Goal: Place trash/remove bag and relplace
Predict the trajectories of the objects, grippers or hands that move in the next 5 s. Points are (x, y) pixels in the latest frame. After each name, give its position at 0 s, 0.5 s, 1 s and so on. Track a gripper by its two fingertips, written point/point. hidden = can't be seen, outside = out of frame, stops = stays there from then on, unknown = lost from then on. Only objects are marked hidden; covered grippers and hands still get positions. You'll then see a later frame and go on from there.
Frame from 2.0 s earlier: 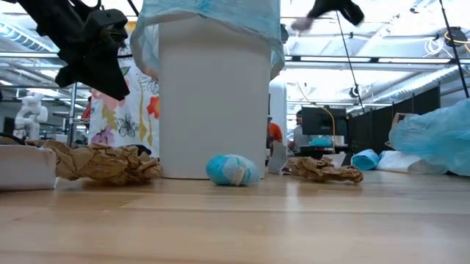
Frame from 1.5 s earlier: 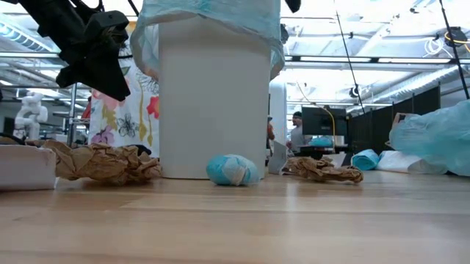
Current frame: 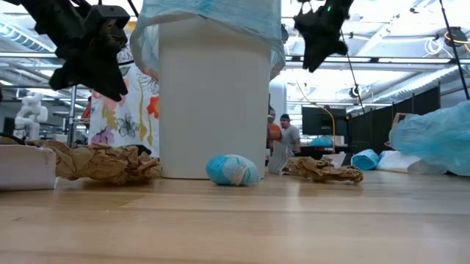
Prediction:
small white scrap: hidden hidden hidden hidden hidden hidden (320, 113) (317, 38) hidden hidden hidden
robot's left gripper: (120, 100)/(126, 95) (123, 100)/(129, 95) (119, 121)/(126, 116) (119, 121)/(125, 117) (119, 121)/(125, 117) (119, 121)/(125, 117) (119, 121)/(125, 117) (119, 123)/(125, 119) (107, 130)/(113, 128) stops
robot's right gripper: (305, 71)/(310, 74) (308, 104)/(310, 107) (306, 135)/(307, 137) (302, 149)/(305, 152) (306, 178)/(312, 178) (313, 172)/(313, 172) (321, 113)/(321, 113) (329, 51)/(329, 51) outside outside outside/(276, 4)

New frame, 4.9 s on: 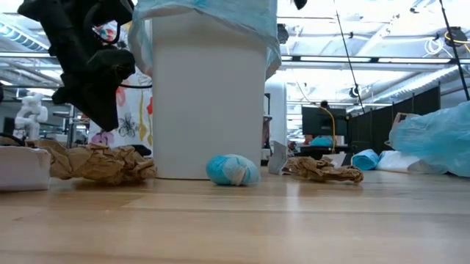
gray cardboard scrap: (333, 162) (333, 162) (333, 162) (333, 162) (335, 163) (336, 117) (316, 26) hidden hidden hidden hidden
robot's left gripper: (110, 131)/(115, 128) (113, 129)/(119, 127) (130, 121)/(136, 117) (132, 120)/(139, 116) (132, 121)/(139, 116) (132, 121)/(138, 116) (132, 120)/(138, 116) (132, 120)/(139, 116) (133, 119)/(140, 113) (134, 118)/(141, 113) (137, 117)/(143, 111)
robot's right gripper: outside (333, 52)/(341, 55) (344, 106)/(344, 106) (340, 141)/(339, 140) (336, 164)/(336, 163) (338, 126)/(338, 126) (313, 21)/(313, 21) outside outside outside/(291, 2) (327, 64)/(334, 69)

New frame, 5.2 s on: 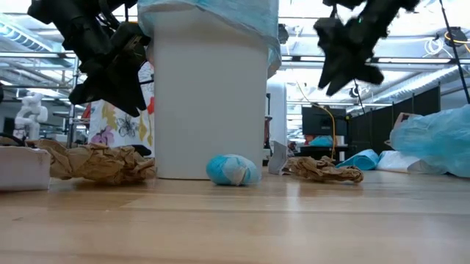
white trash bin with blue liner: (209, 82) (211, 82) (209, 82) (211, 82) (211, 82) (211, 82) (211, 82) (212, 82) (216, 82) (220, 82) (216, 83)
small crumpled brown paper: (305, 166) (305, 166) (295, 166) (305, 158) (313, 102) (317, 62) hidden hidden hidden hidden hidden
folded white cardboard piece: (279, 160) (279, 160) (269, 159) (275, 160) (276, 160) (276, 160) (276, 160) (277, 160) (278, 160) stops
robot's left gripper: (137, 117)/(143, 111) (140, 114)/(146, 108) (138, 114)/(144, 108) (138, 114)/(145, 108) (139, 115)/(145, 108) (140, 114)/(147, 108) (141, 114)/(147, 108) (141, 113)/(147, 107) (141, 113)/(146, 107) (154, 104)/(158, 98) (156, 104)/(160, 99)
robot's right gripper: (318, 90)/(326, 96) (297, 136)/(307, 142) (276, 158)/(292, 170) (287, 160)/(288, 160) (335, 125)/(335, 125) (305, 12)/(305, 12) outside outside outside outside (243, 34)/(243, 34)

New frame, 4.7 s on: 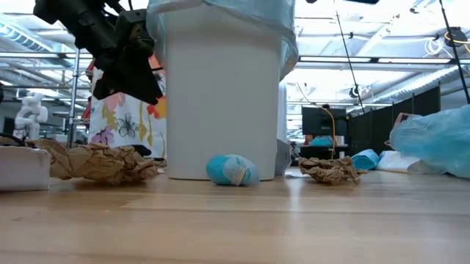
white trash bin with blue liner: (222, 82) (212, 84) (220, 88) (228, 91) (233, 93) stops
folded white cardboard piece: (280, 160) (283, 161) (283, 161) (283, 161) (283, 161) (289, 151) (304, 126) (318, 101) (298, 37) hidden hidden
robot's left gripper: (156, 104)/(160, 98) (156, 105)/(160, 99) (153, 105)/(156, 99) (148, 109)/(153, 103) (152, 107)/(157, 101) (152, 107)/(157, 102) (151, 108)/(155, 102) (147, 109)/(152, 104) (143, 113)/(147, 108) (151, 109)/(157, 104) (151, 111)/(161, 102)
robot's right gripper: (307, 6)/(307, 6) (217, 57)/(217, 57) (240, 101)/(240, 101) (268, 98)/(268, 98) (300, 99)/(300, 99) (284, 110)/(292, 118) (280, 152)/(290, 156) (300, 115)/(300, 115) (314, 12)/(314, 12) outside (249, 17)/(252, 21)

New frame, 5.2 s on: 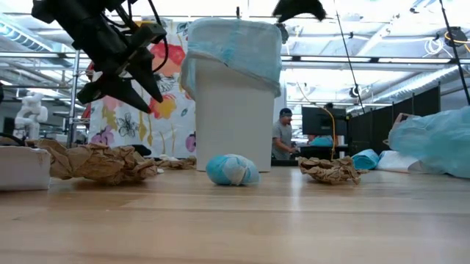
small white paper wad: (166, 159) (166, 159) (166, 159) (167, 160) (169, 160) (171, 160) (158, 117) (171, 63) (202, 1) hidden hidden
robot's left gripper: (149, 113)/(161, 104) (145, 120)/(157, 113) (154, 130)/(163, 124) (164, 155)/(174, 150) (170, 166)/(179, 162) (173, 159)/(173, 159) (147, 122)/(147, 122) (161, 40)/(161, 40) (201, 5)/(202, 3) (225, 35)/(231, 26) (207, 20)/(214, 10)
robot's right gripper: (275, 17)/(279, 22) (336, 40)/(341, 45) (340, 80)/(348, 84) (329, 76)/(339, 83) (322, 72)/(331, 79) (332, 79)/(342, 85) (352, 121)/(362, 125) (351, 131)/(360, 135) (344, 128)/(353, 132) (347, 127)/(355, 132) (348, 127)/(356, 132)

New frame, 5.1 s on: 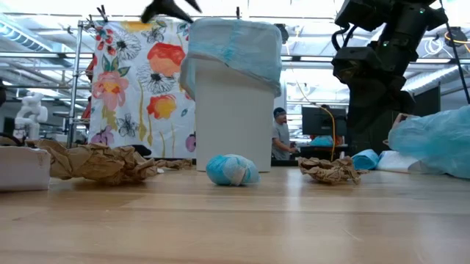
white trash bin with blue liner: (233, 93) (233, 93) (233, 93) (233, 93) (233, 93) (235, 93) (245, 93) stops
blue and white wad: hidden hidden hidden hidden (182, 161) (182, 161) (189, 164) (158, 148) (178, 74) (200, 13) hidden
large crumpled brown paper: (95, 163) (95, 163) (96, 163) (97, 163) (98, 163) (98, 163) (93, 163) (76, 164) stops
white cardboard box: (23, 169) (23, 169) (23, 170) (22, 170) (22, 170) (22, 170) (19, 170) (5, 172) stops
robot's left gripper: (193, 24)/(200, 15) (135, 63)/(146, 59) (112, 134)/(125, 132) (112, 158)/(125, 156) (134, 171)/(148, 167) (172, 137)/(183, 132) (176, 183)/(183, 182) (156, 147)/(157, 147) (180, 67)/(180, 67) (206, 11)/(206, 11) (227, 30)/(231, 27)
robot's right gripper: (348, 127)/(356, 132) (348, 127)/(355, 132) (349, 127)/(355, 132) (348, 127)/(355, 132) (349, 127)/(356, 132) (349, 127)/(356, 132) (349, 126)/(356, 132) (349, 126)/(356, 132) (349, 126)/(355, 132) (342, 123)/(349, 129) (340, 122)/(347, 128)

